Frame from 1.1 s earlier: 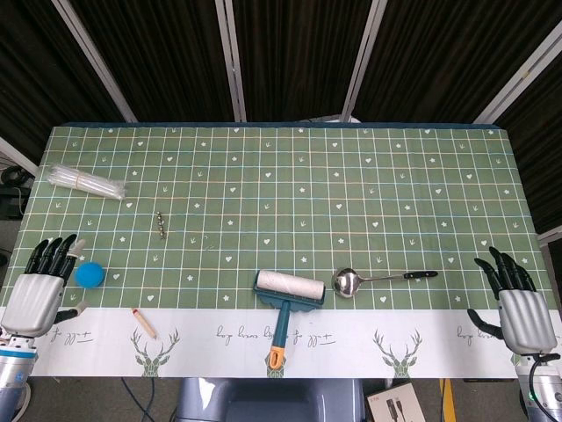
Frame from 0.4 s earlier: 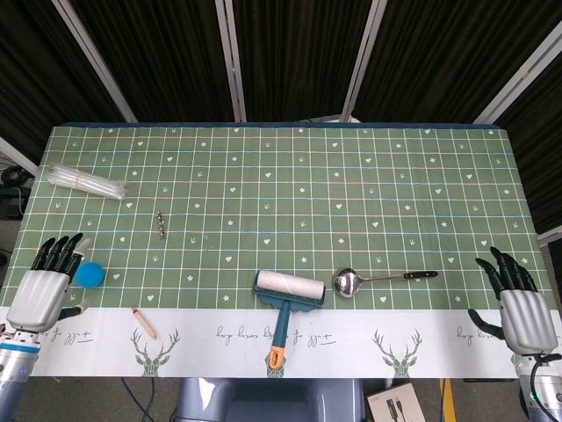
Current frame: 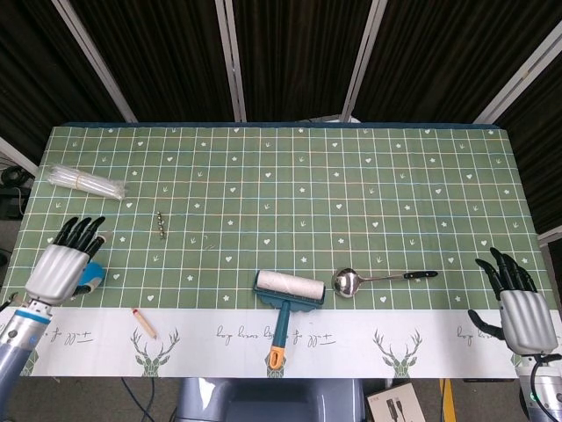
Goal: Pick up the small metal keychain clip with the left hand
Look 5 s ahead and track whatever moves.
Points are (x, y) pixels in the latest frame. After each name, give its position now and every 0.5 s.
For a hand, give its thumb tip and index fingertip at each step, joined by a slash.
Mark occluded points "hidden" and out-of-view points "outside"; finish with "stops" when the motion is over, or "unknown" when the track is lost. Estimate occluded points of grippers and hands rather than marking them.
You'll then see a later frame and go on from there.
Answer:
small metal keychain clip: (161, 225) (161, 225) (161, 225) (161, 225) (161, 225) (161, 225) (162, 226) (167, 219) (173, 209) hidden hidden
left robot hand: (98, 280)/(104, 236) (115, 230)/(129, 205) (143, 222)/(161, 199) (151, 222)/(167, 199) (151, 221)/(164, 203) (154, 223)/(164, 211) (156, 222)/(163, 215) (162, 214)/(167, 209) (171, 206)/(177, 202) (188, 212)/(195, 210) (198, 214)/(205, 213)

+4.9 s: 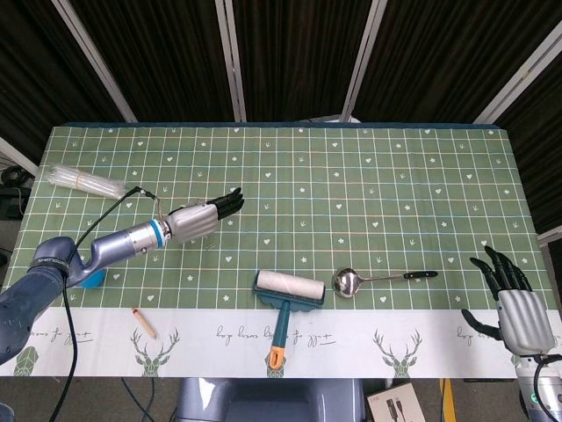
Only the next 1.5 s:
robot's left hand: (221, 204) (233, 216) (234, 220) (235, 221)

